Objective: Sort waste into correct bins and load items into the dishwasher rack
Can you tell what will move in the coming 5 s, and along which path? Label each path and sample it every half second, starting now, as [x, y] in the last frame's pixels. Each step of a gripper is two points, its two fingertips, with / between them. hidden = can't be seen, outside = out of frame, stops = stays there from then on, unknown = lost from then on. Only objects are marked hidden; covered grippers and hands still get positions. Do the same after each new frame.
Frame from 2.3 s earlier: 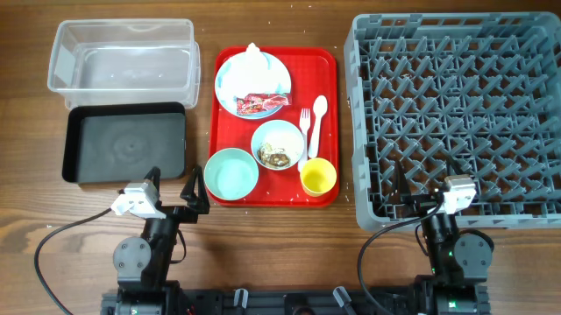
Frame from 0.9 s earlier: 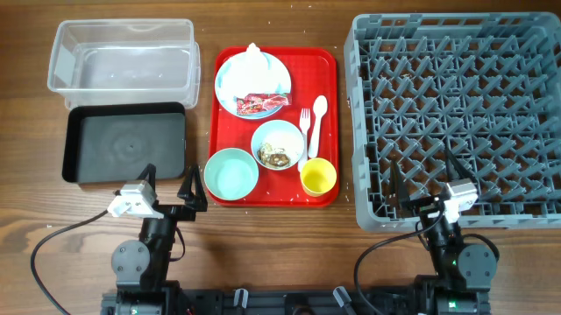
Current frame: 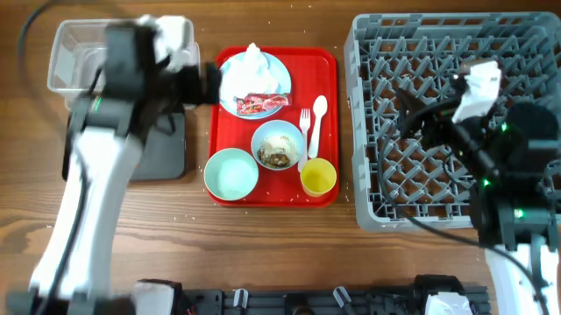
crumpled white napkin: [248, 74] [248, 74] [242, 77] [231, 77] [166, 60] stops
red snack wrapper: [262, 103] [262, 103] [259, 112] [251, 123] [247, 133] [246, 133] [245, 133] hidden hidden [245, 132] [245, 132]
light blue bowl: [278, 145] [278, 145] [278, 145] [278, 145] [278, 145] [278, 145] [278, 145] [277, 145] [275, 141] [273, 138] [244, 127]
rice and food scraps: [277, 151] [277, 151] [277, 151] [277, 151] [277, 151] [277, 151] [277, 151] [277, 150] [276, 148] [274, 145] [244, 133]
robot's left gripper: [176, 69]/[223, 75] [237, 65]/[268, 85] [254, 83]/[260, 87] [238, 44]/[238, 44] [148, 40]/[182, 37] [192, 59]/[230, 58] [283, 128]/[319, 128] [291, 136]/[311, 136] [300, 135]/[301, 135] [297, 138]/[298, 138] [298, 131]/[298, 131]
robot's right gripper: [396, 91]/[446, 78] [368, 104]/[404, 97] stops

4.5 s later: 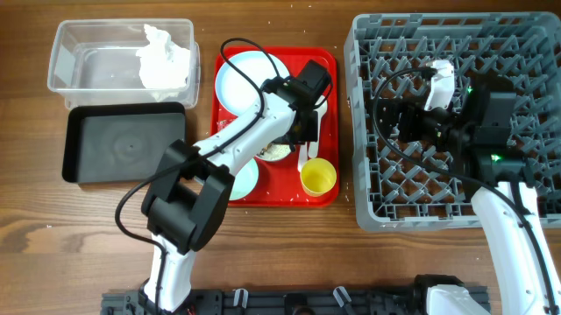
light blue bowl: [273, 138] [244, 127] [214, 116] [159, 119] [145, 122] [147, 108] [153, 106] [159, 108] [176, 106] [233, 90] [255, 83]
rice and food scraps: [274, 145] [244, 133] [213, 121] [156, 124] [135, 136] [142, 139] stops
robot's left gripper: [297, 138]/[298, 138] [298, 131]/[298, 131] [247, 102]/[247, 102] [161, 102]/[161, 102] [140, 111]/[140, 111] [132, 95]/[132, 95] [128, 94]/[128, 94] [135, 100]/[135, 100] [162, 90]/[162, 90] [267, 75]/[267, 75] [265, 88]/[265, 88]

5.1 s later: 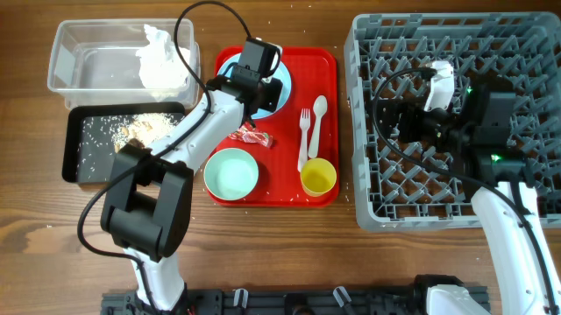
red snack wrapper: [245, 132] [245, 132] hidden hidden hidden hidden hidden hidden hidden hidden [119, 73]
robot's left gripper: [263, 86]/[266, 87] [253, 102]/[281, 113] [265, 128]/[286, 133] [260, 135]/[277, 138] [268, 138]/[268, 138] [269, 124]/[269, 124] [238, 79]/[238, 79] [208, 38]/[208, 38] [146, 21]/[146, 21] [131, 42]/[161, 34] [221, 95]/[248, 94]

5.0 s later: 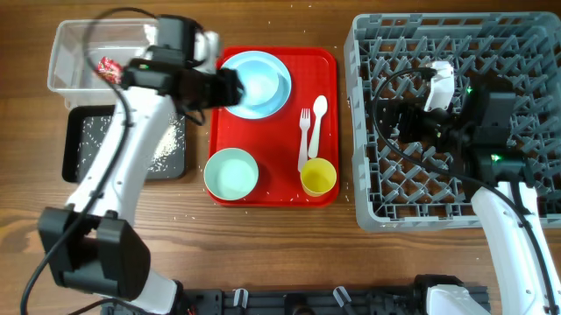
yellow cup: [318, 177] [318, 177] [310, 177] [303, 128] [296, 106] [294, 101] [318, 110] [360, 123] [401, 136] [406, 179] [392, 197]
robot's left gripper: [221, 95]/[248, 94] [290, 158]/[318, 166] [301, 178]/[302, 178] [294, 128]/[294, 128] [289, 106]/[289, 106] [291, 107]/[291, 107] [291, 106]/[291, 105] [280, 101]/[279, 96] [260, 100]/[273, 97] [250, 101]/[265, 98] [248, 101]/[264, 98]
robot's right gripper: [368, 104]/[403, 101] [368, 103]/[403, 99] [367, 105]/[402, 102] [344, 104]/[368, 93] [309, 121]/[318, 94] [299, 116]/[307, 95] [297, 110]/[302, 96] [337, 88]/[347, 86] [404, 117]/[428, 128] [400, 166]/[426, 176] [385, 183]/[413, 191]

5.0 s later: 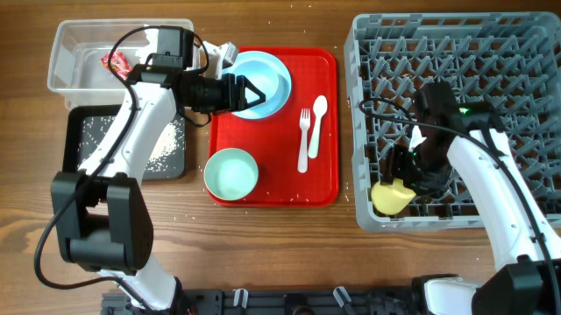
robot's left gripper: [248, 101]/[264, 98] [248, 101]/[264, 99] [247, 101]/[264, 99] [244, 101]/[261, 99] [232, 97]/[249, 94] [202, 90]/[223, 86] [185, 94]/[212, 90] [180, 96]/[209, 91] [180, 97]/[210, 92] [175, 96]/[214, 90] [175, 96]/[215, 90]
robot's right gripper: [385, 183]/[413, 191] [379, 176]/[417, 188] [381, 141]/[419, 151] [355, 69]/[389, 73] [345, 62]/[380, 64] [322, 51]/[355, 51] [277, 59]/[305, 59] [269, 76]/[288, 79] [257, 81]/[275, 84] [267, 75]/[287, 78] [275, 82]/[287, 83]

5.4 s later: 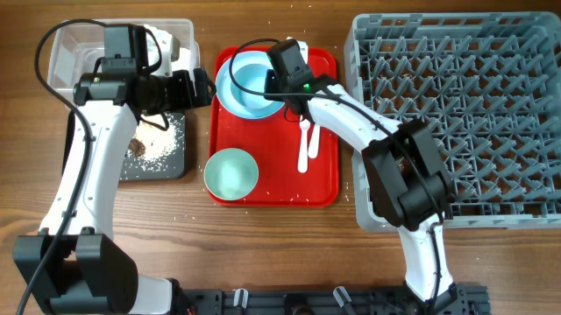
light blue bowl: [254, 85] [269, 60] [384, 19] [427, 27] [419, 39] [407, 47] [394, 54] [384, 59] [379, 60] stops
robot's right gripper: [279, 82]/[280, 82] [299, 57]/[300, 57] [426, 9]/[426, 9] [434, 16]/[434, 16] [423, 25]/[423, 25] [409, 26]/[410, 25] [386, 32]/[395, 22] [365, 38]/[392, 9] [339, 34]/[373, 7] [256, 77]/[290, 61] [266, 78]/[300, 85]

